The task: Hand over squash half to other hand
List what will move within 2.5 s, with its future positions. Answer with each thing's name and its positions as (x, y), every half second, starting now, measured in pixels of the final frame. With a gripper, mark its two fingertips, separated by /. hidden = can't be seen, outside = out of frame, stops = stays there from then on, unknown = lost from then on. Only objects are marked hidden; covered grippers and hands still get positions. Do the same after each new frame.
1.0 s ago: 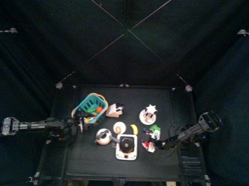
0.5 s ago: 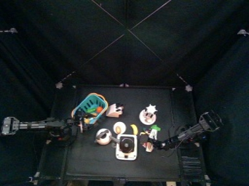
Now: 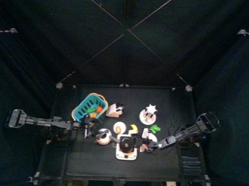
yellow squash half: (131, 132) (124, 131) stops
robot's left gripper: (104, 125)/(103, 134) (114, 128)/(113, 138) (121, 131)/(120, 141) (124, 132)/(123, 141) (123, 131)/(124, 139) (123, 132)/(123, 138)
robot's right gripper: (130, 137)/(130, 134) (123, 137)/(124, 133) stops

